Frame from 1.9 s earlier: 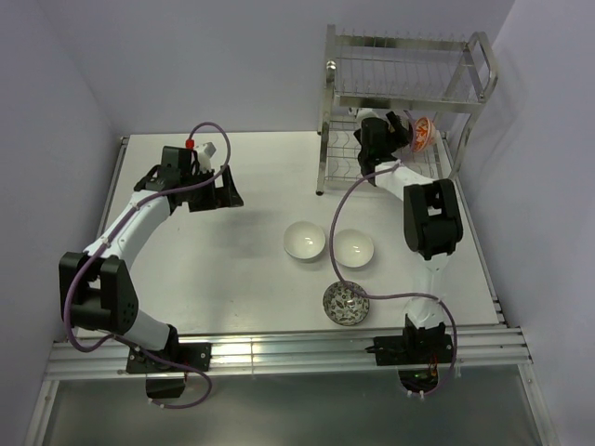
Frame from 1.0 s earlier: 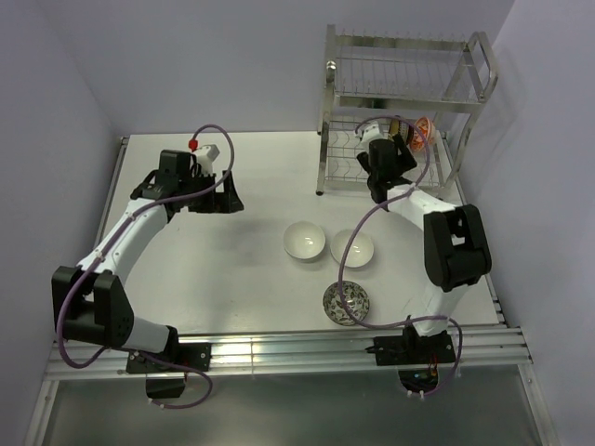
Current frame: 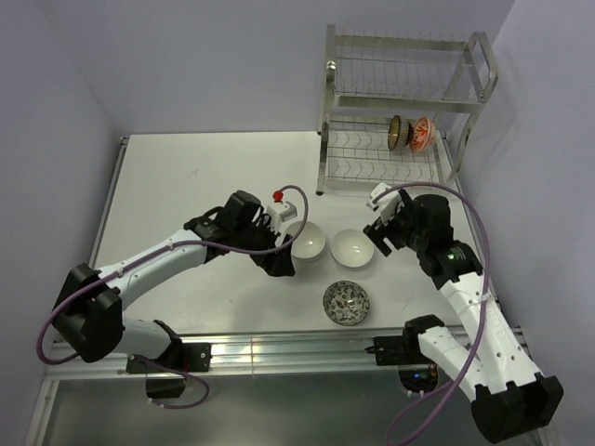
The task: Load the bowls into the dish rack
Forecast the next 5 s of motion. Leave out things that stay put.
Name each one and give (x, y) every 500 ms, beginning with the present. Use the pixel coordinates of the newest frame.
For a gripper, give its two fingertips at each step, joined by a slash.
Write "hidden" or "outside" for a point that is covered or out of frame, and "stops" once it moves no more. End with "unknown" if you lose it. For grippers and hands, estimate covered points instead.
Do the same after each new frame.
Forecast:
floral patterned bowl with pink outside: (346, 303) (346, 303) (345, 302) (343, 296) (330, 262) (311, 218) (303, 204) (303, 204) (307, 206) (310, 207) (312, 209)
robot's left gripper: (280, 258)/(294, 273) (321, 272)/(333, 282) (331, 284)/(341, 294) (335, 295)/(335, 295) (316, 234)/(316, 234) (291, 207)/(291, 207) (291, 202)/(292, 202) (291, 203)/(291, 203) (296, 205)/(296, 205) (300, 205)/(300, 205) (303, 207)/(303, 207)
robot's right gripper: (373, 234)/(394, 212) (387, 242)/(407, 224) (394, 235)/(415, 220) (393, 229)/(414, 214) (389, 202)/(408, 193) (336, 195)/(353, 187) (312, 204)/(329, 198) (319, 204)/(325, 202) (318, 203)/(328, 201) (317, 199)/(332, 194) (319, 193)/(331, 188)

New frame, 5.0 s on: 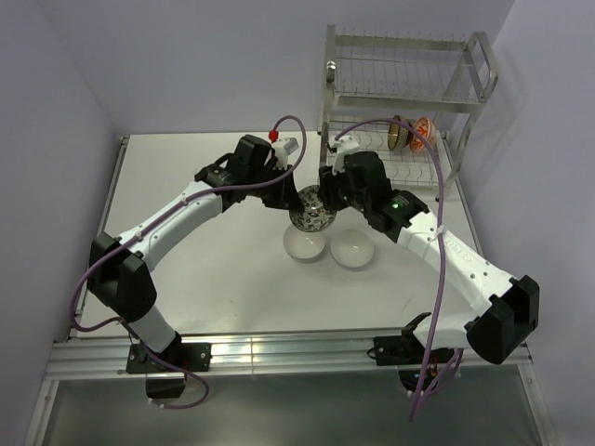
floral patterned bowl with pink outside: (312, 209) (315, 211) (324, 210) (359, 193) (363, 175) (365, 165) (363, 158) (361, 153) (360, 155) (359, 157) (359, 152)
robot's left gripper: (303, 207)/(303, 207) (304, 207)/(304, 207) (283, 203)/(299, 202) (260, 191)/(282, 189) (247, 187)/(270, 183) stops
robot's right gripper: (319, 193)/(331, 188) (325, 196)/(326, 196) (335, 197)/(337, 196) (378, 182)/(381, 182) (382, 166)/(384, 166) (384, 158)/(386, 158) (381, 152)/(383, 152) (379, 147)/(381, 147) (377, 151)/(380, 151) (376, 153)/(378, 153) (376, 148)/(379, 148)

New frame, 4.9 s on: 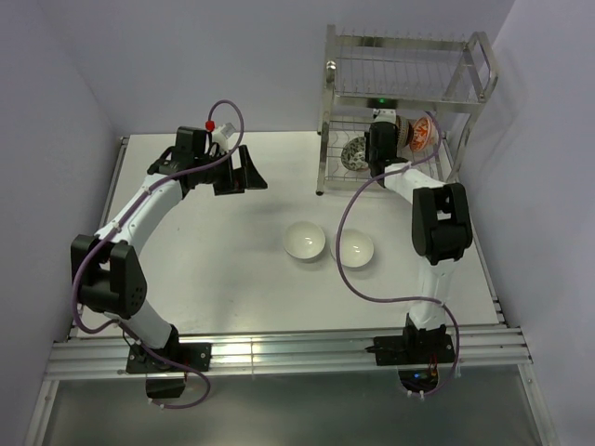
floral patterned bowl with pink outside: (358, 154) (362, 146) (365, 142) (371, 139) (374, 137) (377, 137) (380, 135) (382, 133) (384, 131) (380, 132) (377, 133)
robot's left gripper: (245, 190)/(267, 185) (245, 191)/(266, 186) (245, 193)/(267, 187) (244, 192)/(266, 187) (242, 195)/(264, 189) (239, 198)/(260, 191) (237, 199)/(258, 192) (236, 202)/(256, 194) (233, 203)/(254, 195) stops
robot's right gripper: (375, 150)/(378, 150) (381, 142)/(383, 142) (386, 138)/(388, 137) (391, 133)/(393, 132) (387, 125)/(389, 125) (384, 122)/(386, 122) (386, 120)/(388, 119) (390, 116)/(392, 115) (392, 112)/(393, 111) (388, 117)/(389, 116) (383, 121)/(387, 118)

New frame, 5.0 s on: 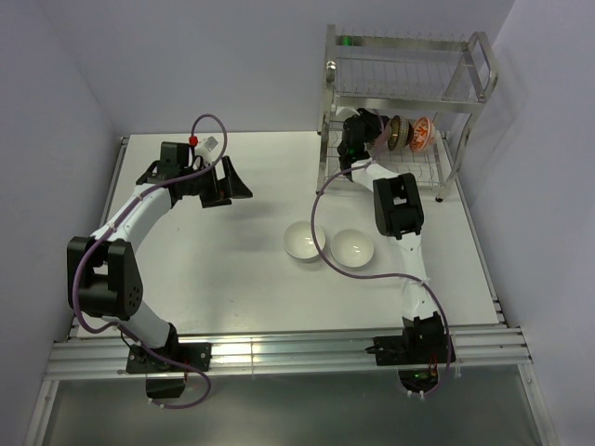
white bowl: (304, 241) (304, 241) (304, 241) (304, 241) (304, 241) (304, 241) (304, 241) (304, 241) (304, 241) (303, 239) (299, 222)
robot's left gripper: (232, 202)/(252, 194) (232, 202)/(252, 194) (232, 202)/(252, 194) (231, 201)/(251, 193) (231, 200)/(251, 192) (230, 201)/(251, 193) (232, 204)/(254, 199) (250, 220)/(273, 227) (276, 232)/(292, 241) (287, 238)/(290, 240) (281, 222)/(282, 222)
robot's right gripper: (383, 121)/(387, 118) (374, 130)/(387, 120) (373, 133)/(388, 123) (374, 134)/(393, 123) (373, 147)/(394, 136) (370, 155)/(393, 145) (367, 170)/(392, 160) (362, 191)/(388, 181) (361, 218)/(382, 209) (357, 215)/(376, 212) (331, 201)/(349, 200)

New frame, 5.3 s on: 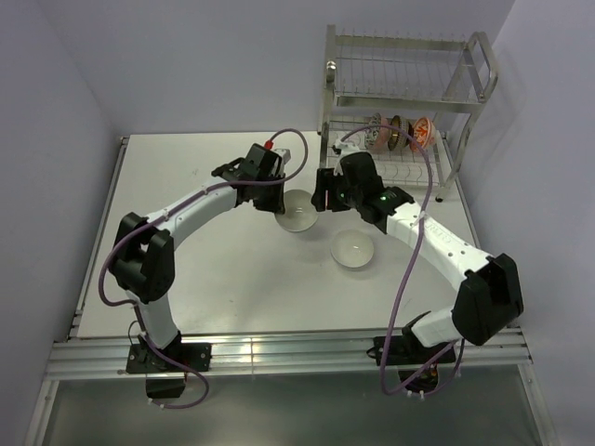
white bowl: (297, 211) (297, 209) (309, 212) (358, 192) (388, 170) (394, 163) (399, 162) (407, 161) (416, 158) (423, 156) (426, 156)
robot's left gripper: (283, 211)/(284, 211) (284, 210)/(285, 210) (276, 207)/(298, 209) (259, 192)/(283, 191) (256, 196)/(278, 192) stops
robot's right gripper: (313, 200)/(332, 198) (311, 203)/(320, 202) (326, 206)/(328, 206) (388, 192)/(391, 193) (412, 171)/(414, 172) (415, 169)/(417, 169) (420, 166)/(422, 167) (431, 161)/(434, 161) (441, 157)/(443, 157) (443, 152)/(446, 151) (446, 148)/(448, 148)

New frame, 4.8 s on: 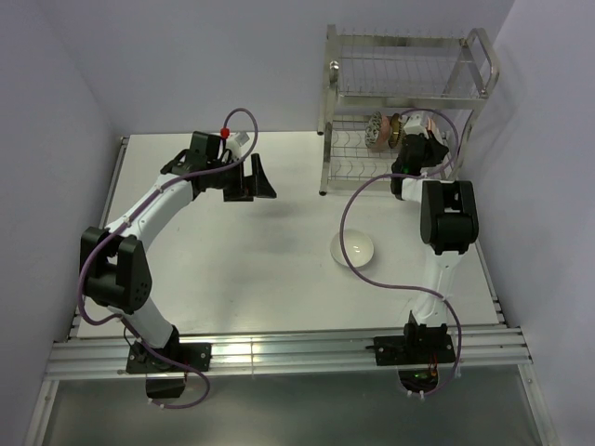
robot's left gripper: (254, 199)/(276, 195) (252, 199)/(274, 195) (251, 201)/(273, 196) (251, 201)/(273, 196) (250, 200)/(272, 196) (250, 201)/(272, 196) (250, 202)/(272, 197) (250, 202)/(272, 197) (248, 209)/(270, 204) (253, 216)/(272, 215) (256, 233)/(269, 236)
robot's right gripper: (446, 149)/(448, 148) (444, 147)/(446, 147) (438, 146)/(440, 146) (436, 145)/(437, 145) (433, 146)/(435, 145) (421, 157)/(432, 151) (410, 162)/(429, 154) (411, 165)/(434, 156) (403, 181)/(428, 171) (380, 208)/(403, 193) (358, 246)/(370, 228)

